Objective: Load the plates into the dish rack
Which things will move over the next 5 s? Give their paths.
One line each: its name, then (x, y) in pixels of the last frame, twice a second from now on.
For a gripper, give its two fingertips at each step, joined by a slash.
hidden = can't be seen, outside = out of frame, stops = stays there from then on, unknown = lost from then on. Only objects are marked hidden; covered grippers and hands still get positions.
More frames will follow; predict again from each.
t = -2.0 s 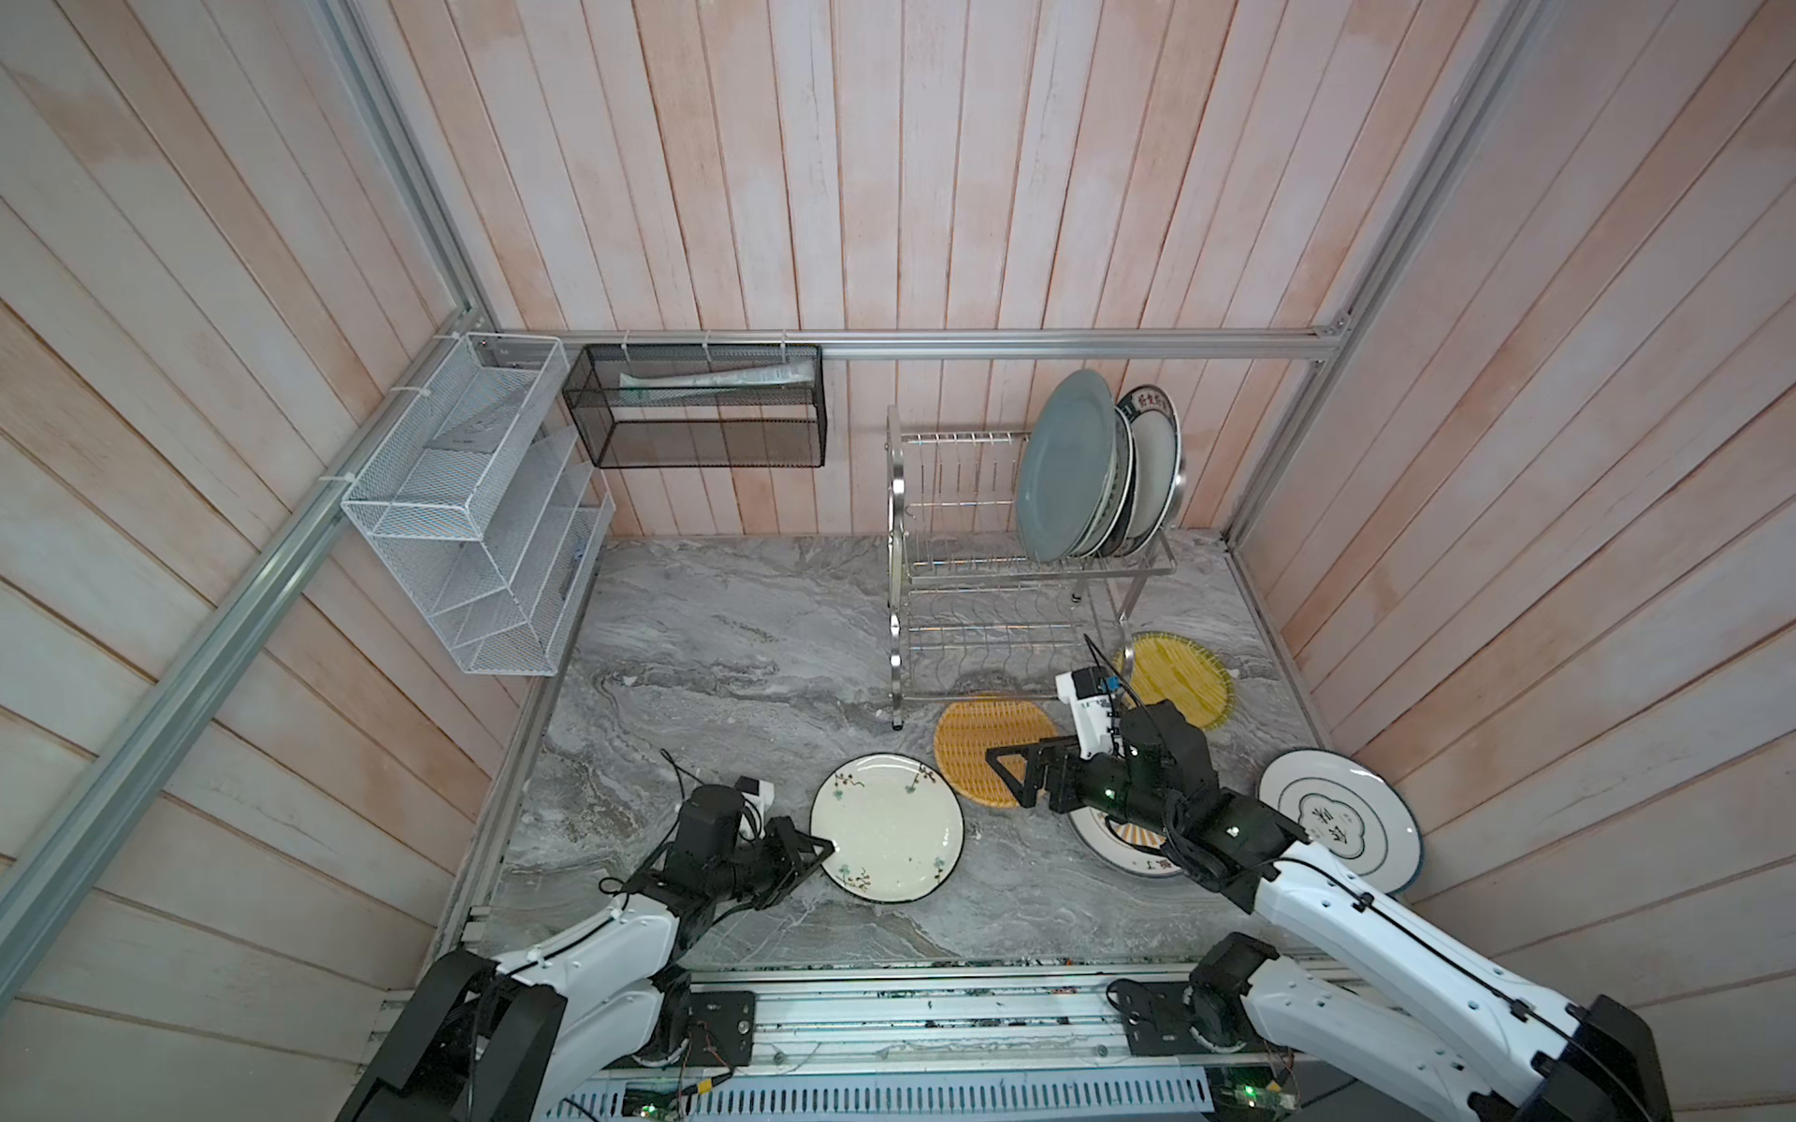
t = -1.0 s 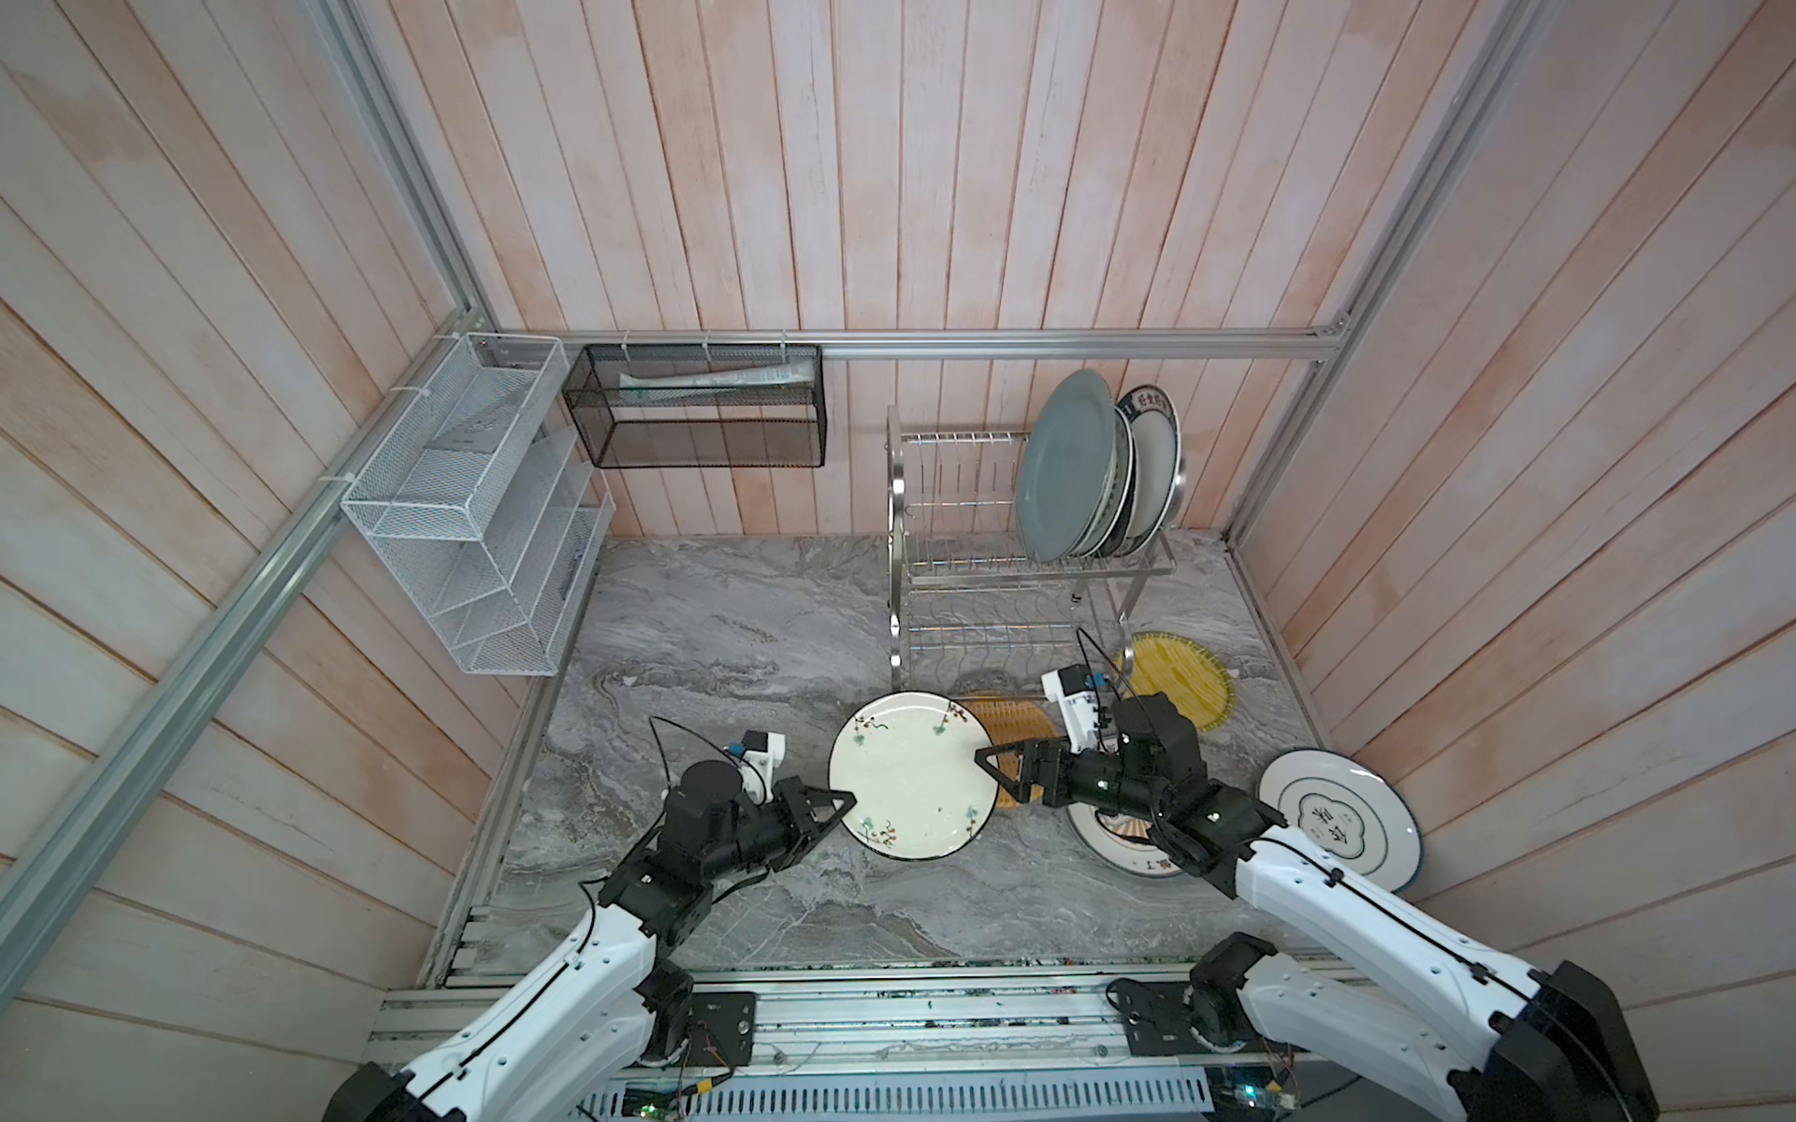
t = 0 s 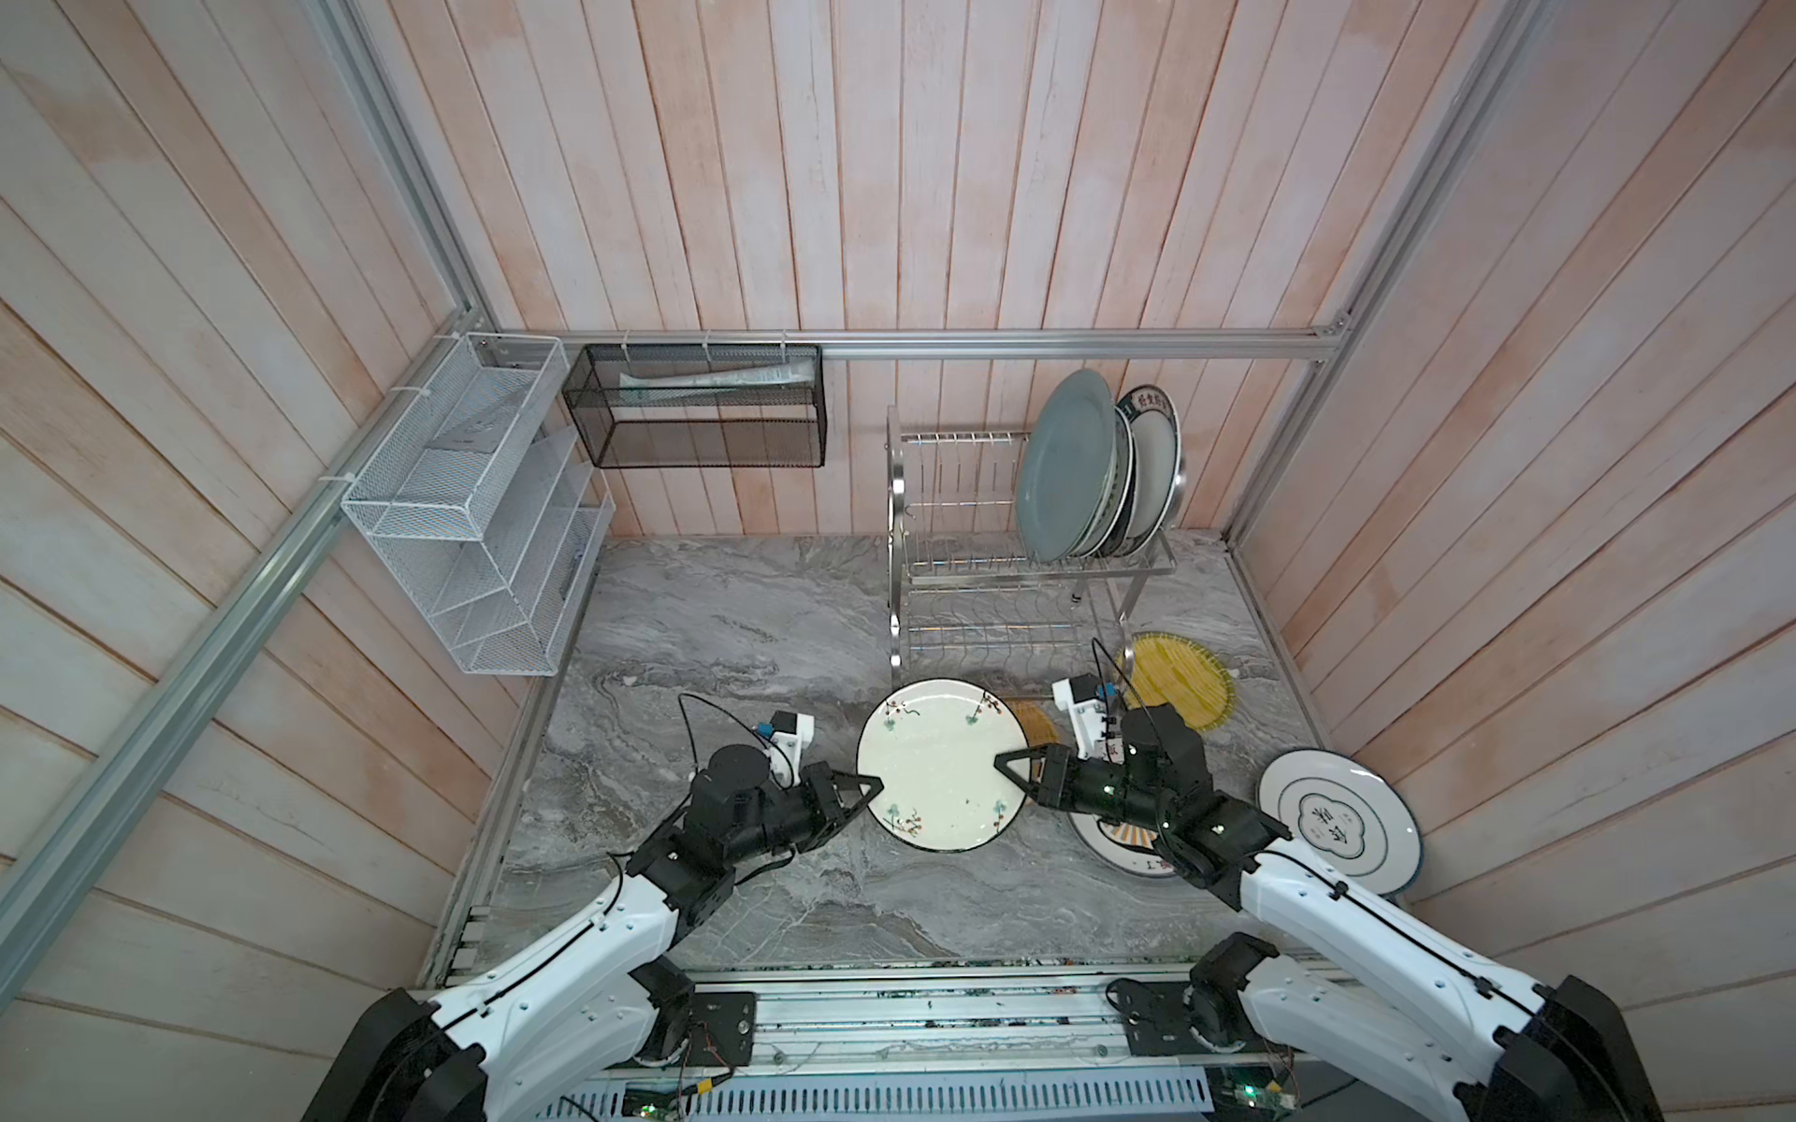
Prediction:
cream floral plate: (943, 763) (957, 754) (979, 749) (951, 656) (994, 475) (1039, 408) (1045, 415) (1033, 435) (1024, 449) (1025, 460) (1026, 470)
left gripper: (884, 780)/(881, 788) (871, 755)/(874, 764) (850, 724)/(862, 732) (777, 698)/(834, 707) (758, 699)/(822, 726) (754, 704)/(820, 737) stops
right gripper: (993, 757)/(996, 766) (1010, 747)/(1013, 755) (1033, 743)/(1036, 752) (1019, 642)/(1021, 654) (1063, 473)/(1061, 486) (1080, 411)/(1074, 422) (1052, 419)/(1042, 426) (1021, 435)/(1010, 440) (1013, 443)/(1002, 449) (1013, 452)/(1002, 456) (1013, 460)/(1002, 464)

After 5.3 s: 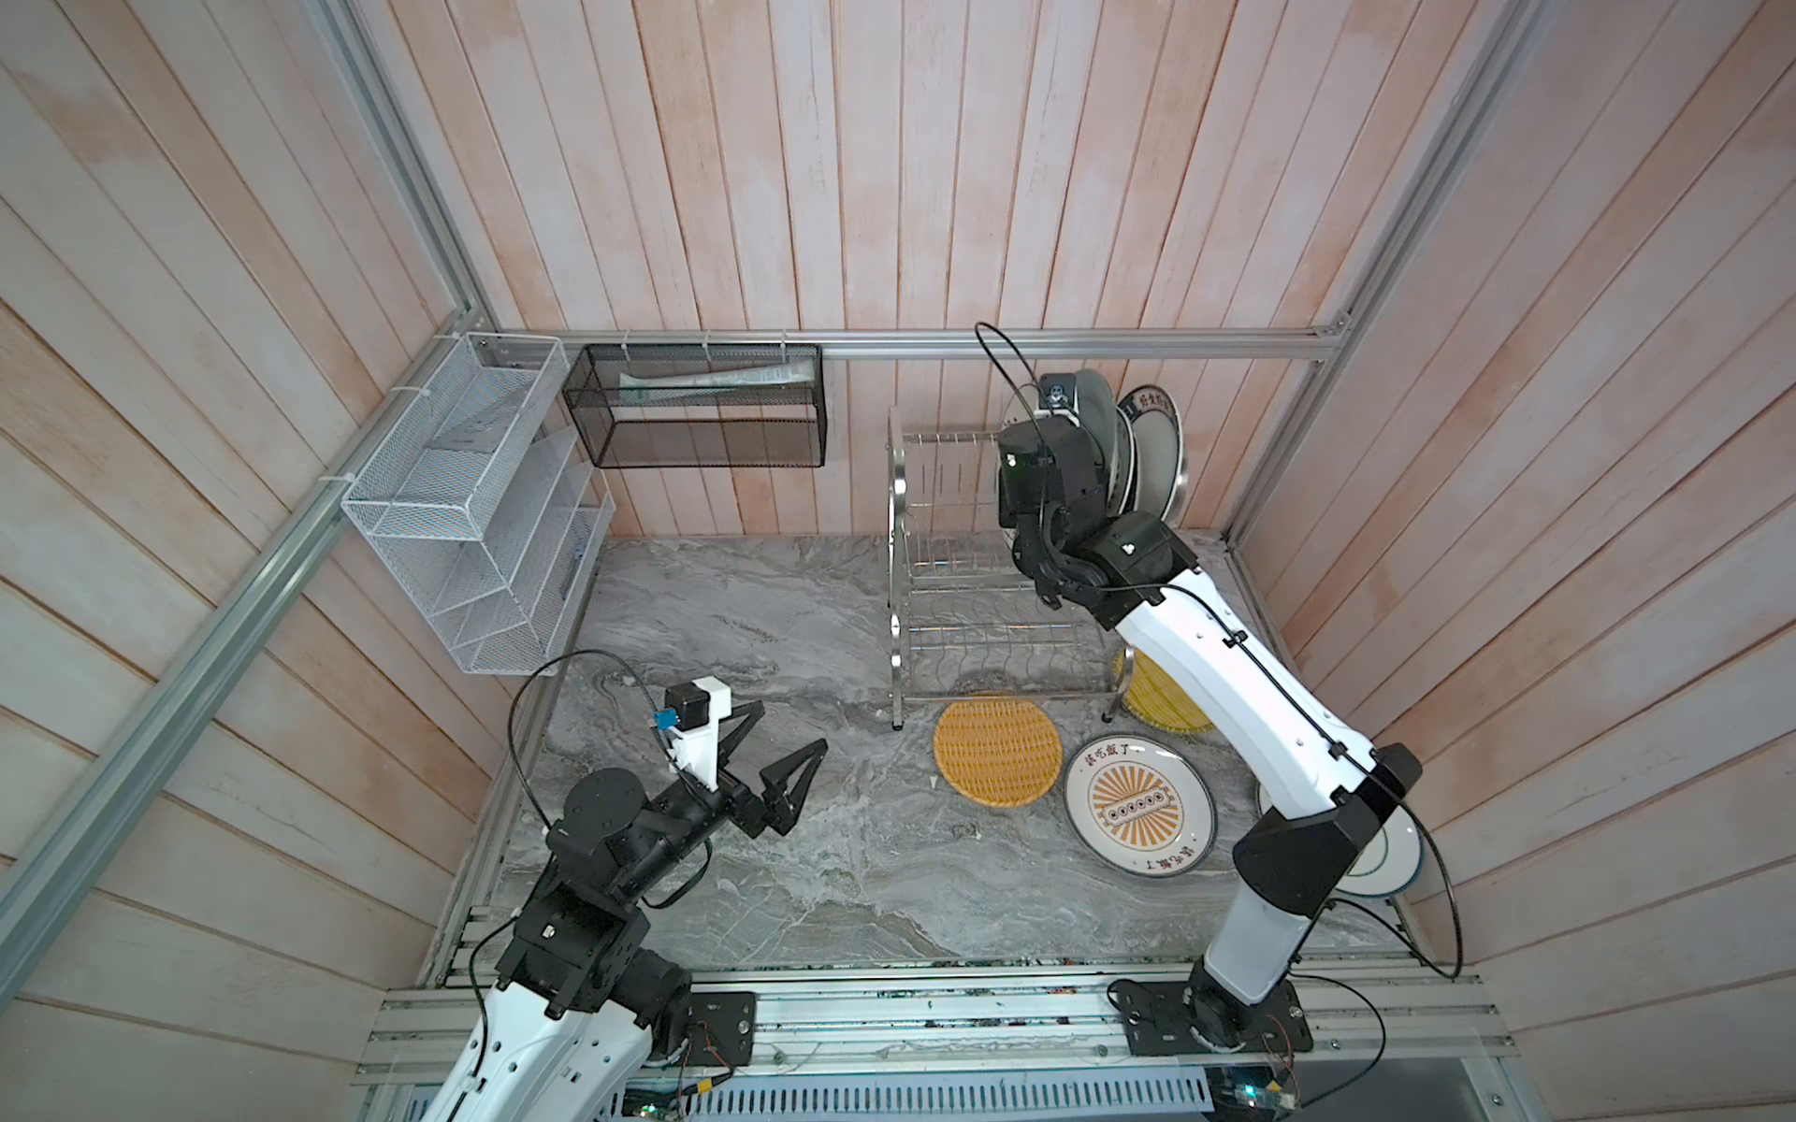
left gripper: (763, 704)/(825, 741) (763, 704)/(825, 741) (763, 704)/(825, 741) (763, 704)/(825, 738) (764, 704)/(826, 737) (782, 710)/(841, 736) (848, 741)/(895, 743) (873, 717)/(911, 721) (898, 693)/(926, 698) (892, 677)/(922, 682) (895, 672)/(915, 676)
right gripper: (1013, 466)/(1002, 468) (1010, 466)/(996, 468) (1019, 466)/(1002, 468) (1033, 466)/(1005, 471) (1059, 471)/(1024, 482) (1108, 527)/(1080, 575) (1162, 651)/(1145, 704) (1155, 651)/(1135, 693) (1148, 651)/(1125, 682) (1146, 639)/(1119, 666) (1138, 651)/(1112, 674)

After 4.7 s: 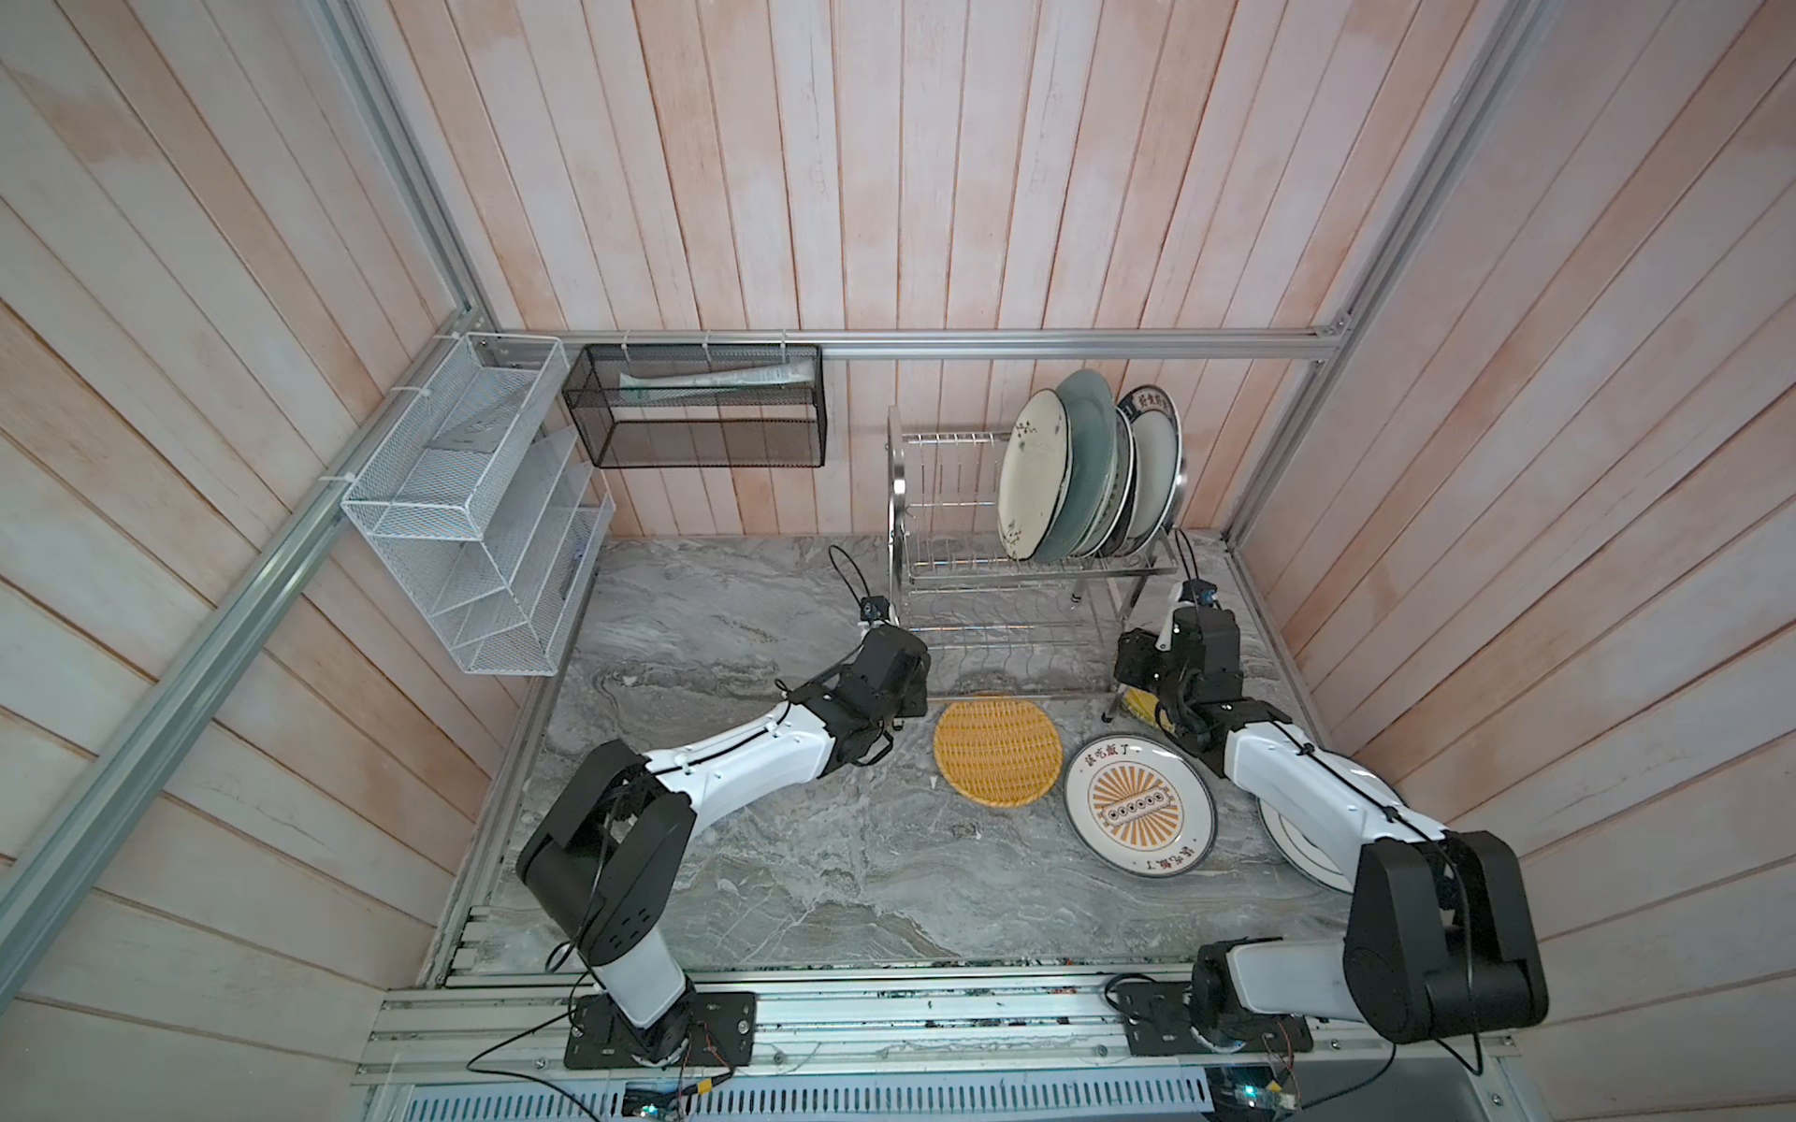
cream floral plate: (1033, 474) (1036, 474) (1035, 474) (1018, 472) (971, 468) (914, 468) (887, 468) stops
metal dish rack: (1021, 561) (1024, 561) (1024, 560) (1009, 557) (968, 555) (914, 557) (888, 558) stops
large grey-green plate: (1066, 466) (1072, 466) (1071, 465) (1054, 462) (1007, 459) (951, 457) (923, 457) stops
small white plate: (1097, 480) (1100, 480) (1100, 479) (1082, 476) (1034, 473) (976, 470) (948, 468) stops
white plate with dark lettered rim: (1137, 471) (1139, 471) (1139, 470) (1121, 467) (1073, 463) (1014, 458) (985, 457) stops
left gripper: (890, 670)/(920, 676) (898, 673)/(912, 676) (902, 673)/(915, 676) (895, 672)/(906, 675) (857, 672)/(869, 675) (812, 675)/(823, 676) (790, 677)/(801, 677) (777, 678)/(795, 679) (767, 675)/(797, 678) (767, 671)/(802, 672) (776, 669)/(817, 665)
right gripper: (1145, 634)/(1117, 659) (1134, 662)/(1108, 684) (1124, 665)/(1110, 680) (1112, 663)/(1098, 677) (1076, 656)/(1062, 670) (1033, 650)/(1019, 664) (1012, 647)/(998, 661) (1005, 643)/(988, 657) (1007, 633)/(986, 650) (1032, 626)/(1018, 655) (1095, 638)/(1097, 679)

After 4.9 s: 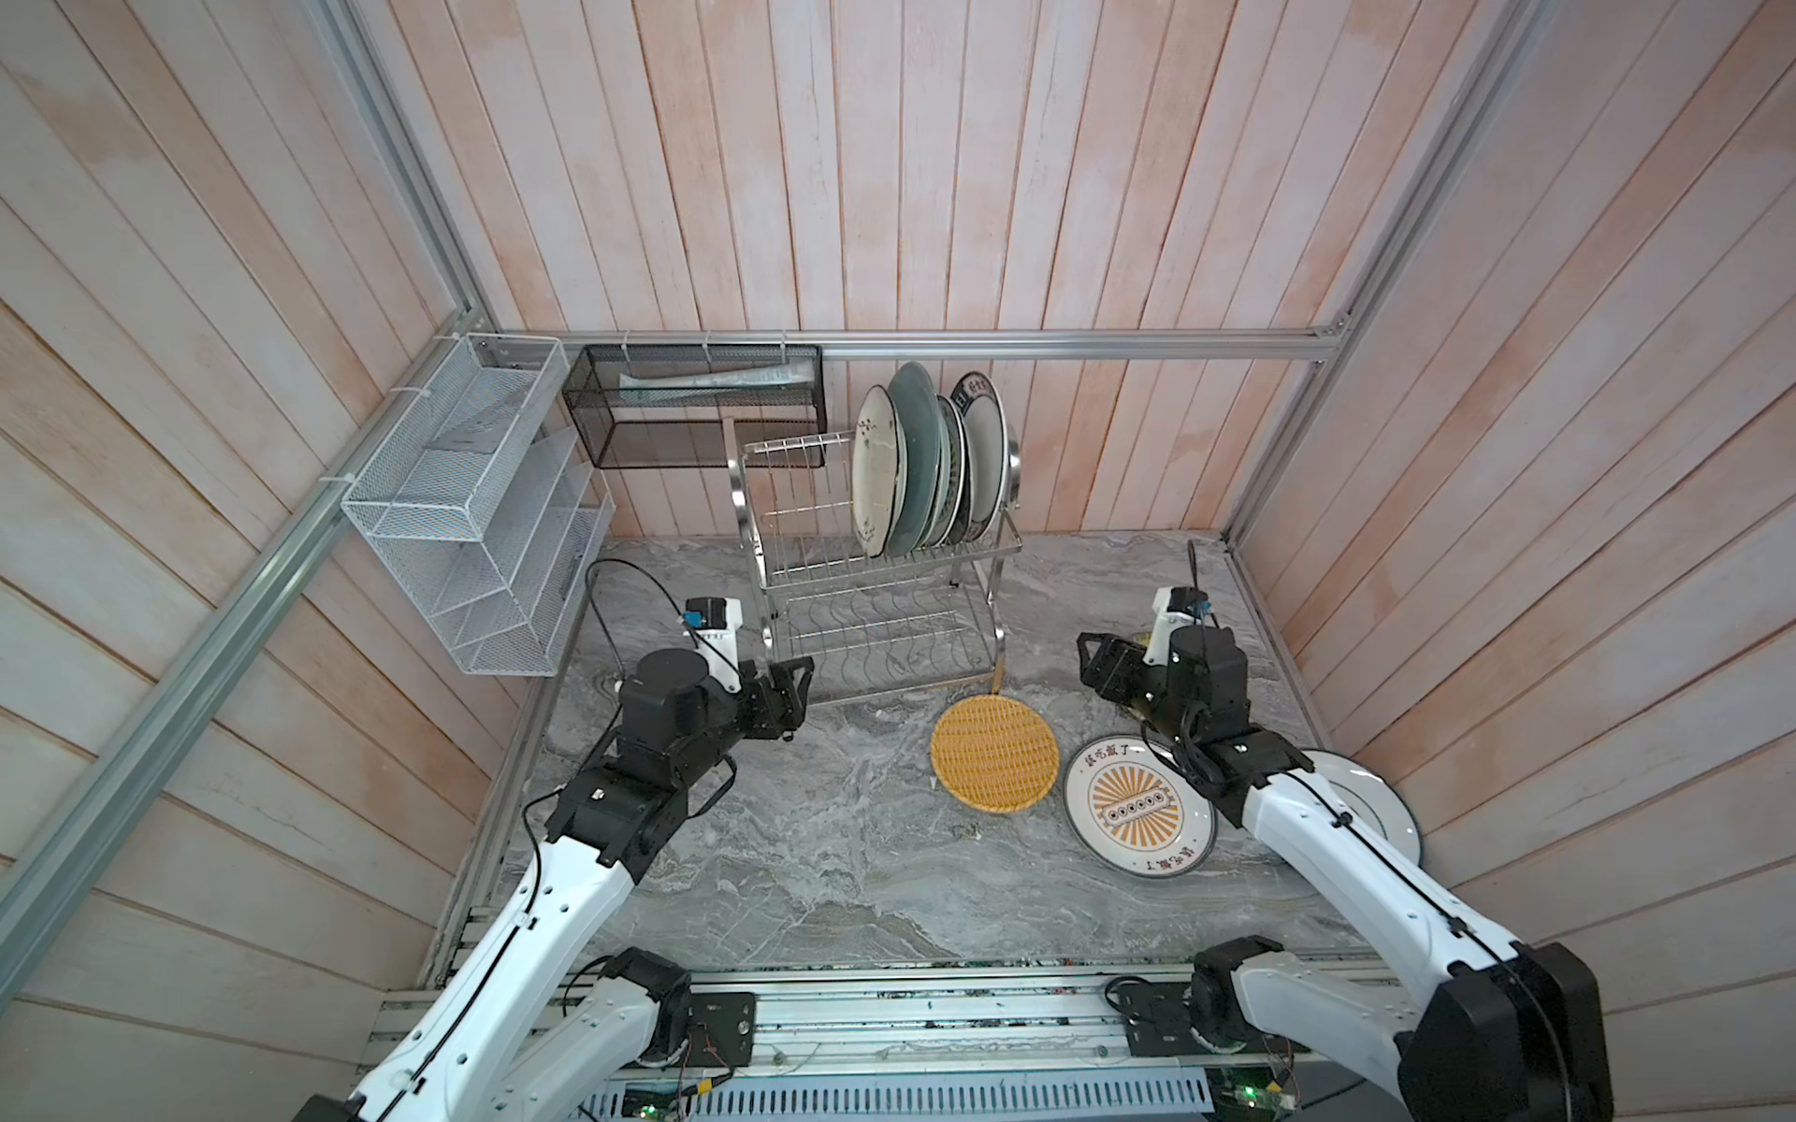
yellow woven plate: (1173, 682) (1173, 682) (1173, 682) (1173, 682) (1173, 682) (1172, 681) (1171, 677) (1187, 648) (1153, 679) (1117, 703) (1109, 708)
left gripper: (775, 665)/(814, 662) (787, 700)/(837, 711) (799, 714)/(847, 739) (807, 715)/(850, 745) (805, 714)/(847, 742) (802, 712)/(844, 739) (799, 709)/(842, 735) (791, 707)/(839, 729) (817, 715)/(864, 743) (952, 794)/(1004, 801) (1045, 744)/(1081, 780)
right gripper: (1080, 634)/(1083, 676) (1169, 669)/(1164, 701) (1195, 691)/(1195, 719) (1192, 702)/(1202, 729) (1186, 701)/(1199, 727) (1191, 697)/(1200, 720) (1194, 705)/(1199, 716) (1209, 679)/(1212, 690) (1176, 704)/(1181, 715) (1150, 723)/(1154, 732) (1141, 731)/(1146, 739)

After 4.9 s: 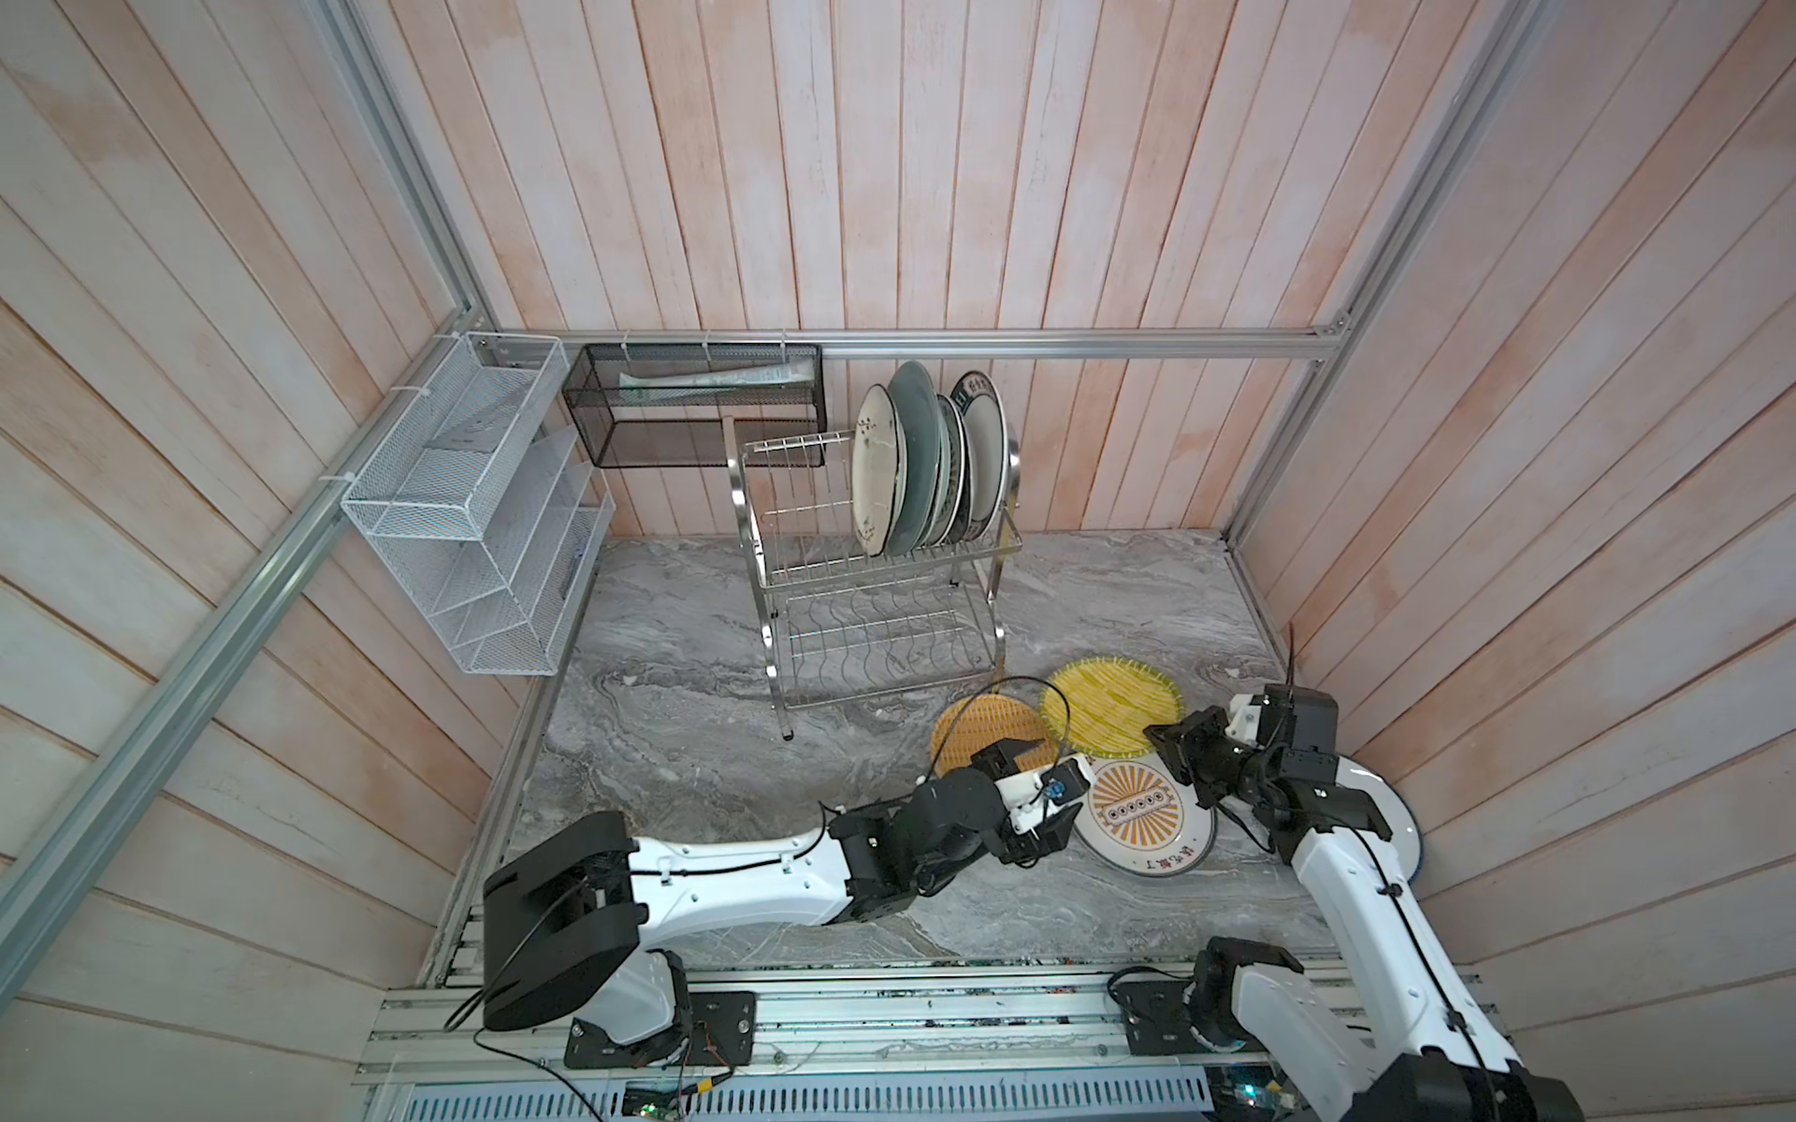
yellow woven plate: (1111, 707) (1103, 710) (1103, 712) (1106, 724) (1080, 726) (1064, 735) (1006, 516) (867, 428) (832, 443) (846, 462) (851, 461)
left gripper: (1033, 741)/(1080, 783) (1078, 752)/(1083, 771) (1097, 749)/(1100, 769) (1103, 760)/(1103, 769) (1078, 766)/(1080, 774) (1010, 777)/(1019, 785) (986, 573)/(997, 580) (867, 457)/(878, 463) (838, 445)/(849, 448) (849, 460)/(860, 460) (854, 464)/(865, 463)
right gripper: (1142, 729)/(1148, 738) (1137, 735)/(1142, 743) (1137, 738)/(1142, 746) (1137, 741)/(1142, 752) (1134, 682)/(1153, 735) (1145, 626)/(1170, 670) (1127, 652)/(1153, 706) (1101, 670)/(1130, 726) (1080, 683)/(1114, 742) (1074, 693)/(1111, 749) (1069, 696)/(1106, 752)

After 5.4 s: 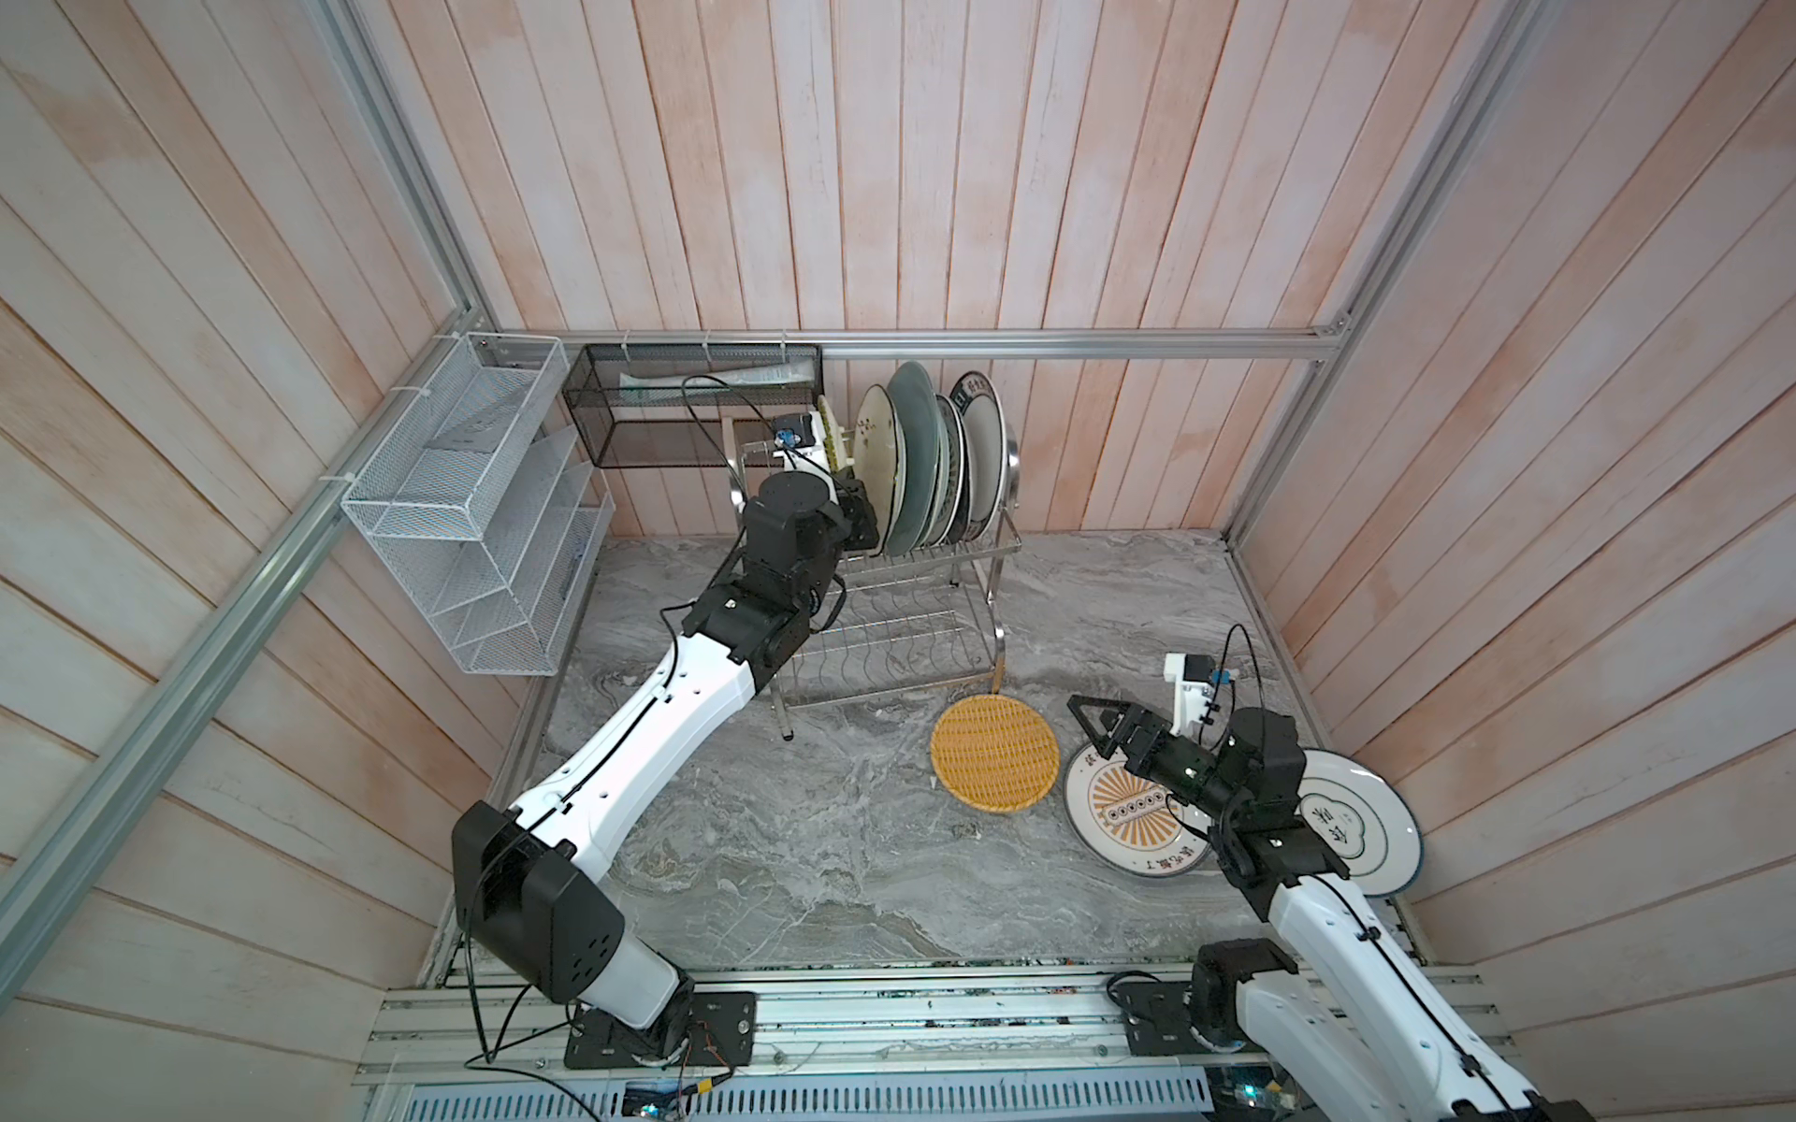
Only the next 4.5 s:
left gripper: (839, 468)/(850, 466) (845, 471)/(856, 468) (847, 484)/(876, 481) (822, 462)/(856, 455) (792, 536)/(862, 548) (807, 631)/(876, 652) (824, 687)/(886, 715) (824, 688)/(886, 715) (829, 696)/(890, 725) (873, 724)/(932, 771)
right gripper: (1066, 701)/(1106, 755) (1066, 701)/(1106, 755) (1066, 701)/(1106, 757) (1066, 715)/(1103, 766) (1053, 736)/(1087, 778) (1037, 723)/(1066, 754) (1021, 716)/(1048, 737) (1004, 734)/(1021, 747) (1007, 735)/(1015, 743) (1033, 710)/(1038, 718)

